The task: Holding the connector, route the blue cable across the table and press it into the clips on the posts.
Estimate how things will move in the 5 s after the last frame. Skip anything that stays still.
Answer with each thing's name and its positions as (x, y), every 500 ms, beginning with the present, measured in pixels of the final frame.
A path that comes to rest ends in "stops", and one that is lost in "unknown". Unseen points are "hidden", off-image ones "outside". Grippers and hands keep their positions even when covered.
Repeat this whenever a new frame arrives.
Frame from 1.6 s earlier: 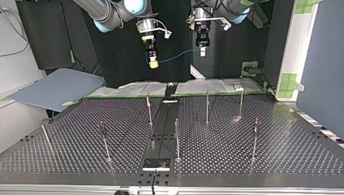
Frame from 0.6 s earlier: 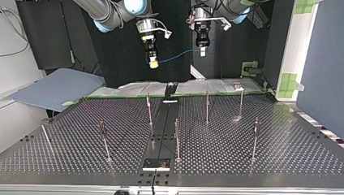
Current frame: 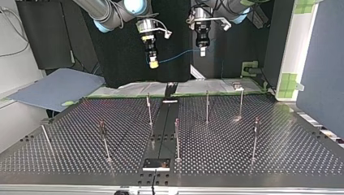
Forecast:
blue cable: (192, 51) (192, 51) (192, 51) (192, 51) (192, 51) (194, 49) (197, 45) (199, 45) (206, 52) (214, 62) (220, 70)
robot's left gripper: (203, 55) (203, 55) (203, 55) (203, 55) (203, 56) (206, 52) (208, 47) (208, 51) (222, 59) (229, 71) (237, 75)
robot's right gripper: (155, 64) (155, 64) (155, 64) (155, 64) (155, 64) (159, 63) (160, 55) (164, 56) (171, 67) (177, 78) (185, 84)

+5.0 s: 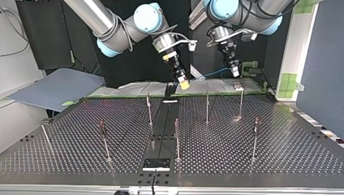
blue cable: (220, 70) (227, 77) (233, 84) (239, 91) (246, 97) (251, 106) (253, 112) (255, 117) (256, 119) (255, 123) (255, 125)
robot's left gripper: (237, 75) (247, 83) (261, 91) (265, 101) (272, 110) (279, 119) (283, 126) (284, 132) (285, 137) (277, 139) (277, 139)
robot's right gripper: (185, 84) (190, 88) (194, 95) (199, 101) (204, 106) (211, 115) (216, 125) (217, 139) (216, 144) (212, 144) (212, 144)

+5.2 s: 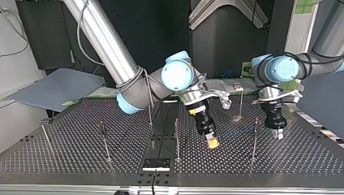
blue cable: (255, 124) (252, 124) (251, 124) (249, 123) (247, 123) (247, 124) (247, 124) (247, 124) (247, 124) (246, 121) (241, 114)
robot's left gripper: (280, 138) (282, 131) (271, 119) (267, 108) (256, 108) (248, 118) (242, 128) (234, 134) (235, 135) (235, 131) (233, 118)
robot's right gripper: (213, 140) (204, 135) (202, 133) (196, 132) (194, 132) (193, 133) (192, 133) (192, 134) (191, 134) (190, 131) (188, 119)

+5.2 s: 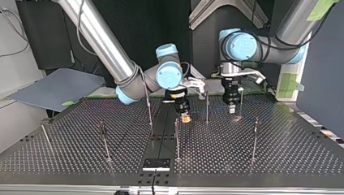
blue cable: (239, 110) (234, 100) (231, 97) (230, 100) (229, 102) (228, 102) (228, 102) (228, 101) (228, 99) stops
robot's left gripper: (233, 113) (228, 96) (223, 91) (222, 98) (224, 106) (227, 117) (228, 117) (227, 113) (226, 106) (220, 91) (210, 90)
robot's right gripper: (186, 116) (190, 101) (187, 90) (183, 94) (180, 99) (175, 105) (173, 109) (171, 110) stops

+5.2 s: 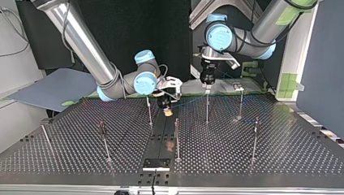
blue cable: (227, 97) (226, 97) (226, 99) (226, 99) (226, 100) (226, 100) (226, 99) (224, 98) (223, 100) stops
robot's left gripper: (206, 90) (195, 96) (194, 102) (192, 108) (192, 109) (192, 107) (193, 111) (195, 115) (200, 123) (200, 125) (189, 108)
robot's right gripper: (169, 109) (167, 110) (167, 111) (167, 110) (167, 111) (167, 111) (164, 118) (158, 122) (150, 129) (147, 128) (150, 122)

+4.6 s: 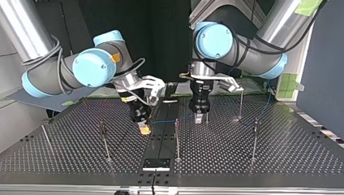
blue cable: (222, 102) (221, 101) (220, 101) (218, 103) (216, 105) (215, 106) (215, 106) (214, 106) (212, 106) (210, 106) (207, 105)
robot's left gripper: (198, 122) (188, 107) (192, 120) (198, 130) (193, 139) (196, 147) (197, 143) (200, 132) (193, 120) (185, 114) (167, 114)
robot's right gripper: (148, 125) (150, 121) (149, 122) (143, 128) (137, 132) (132, 138) (132, 138) (132, 138) (131, 138) (128, 140) (120, 137)

